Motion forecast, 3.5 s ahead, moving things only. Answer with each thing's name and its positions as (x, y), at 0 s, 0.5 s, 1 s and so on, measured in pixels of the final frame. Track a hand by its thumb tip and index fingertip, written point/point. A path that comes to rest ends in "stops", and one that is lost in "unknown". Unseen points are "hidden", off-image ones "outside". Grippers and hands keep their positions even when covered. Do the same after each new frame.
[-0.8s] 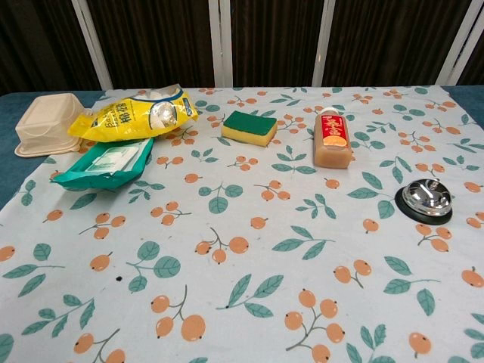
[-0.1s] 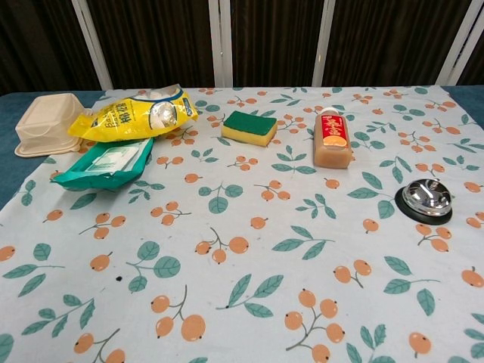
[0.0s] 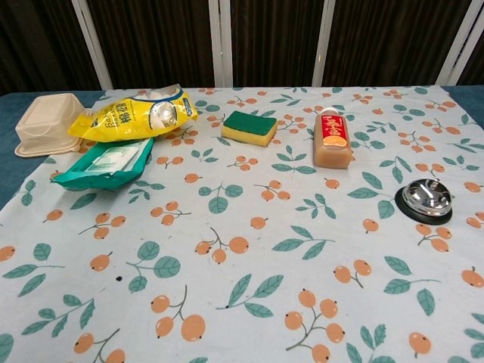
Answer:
five-fingered robot hand: outside outside (433, 122)/(387, 98) (401, 154)/(363, 131) (407, 175)/(368, 152) (404, 178)/(367, 155) (451, 119)/(408, 93) outside

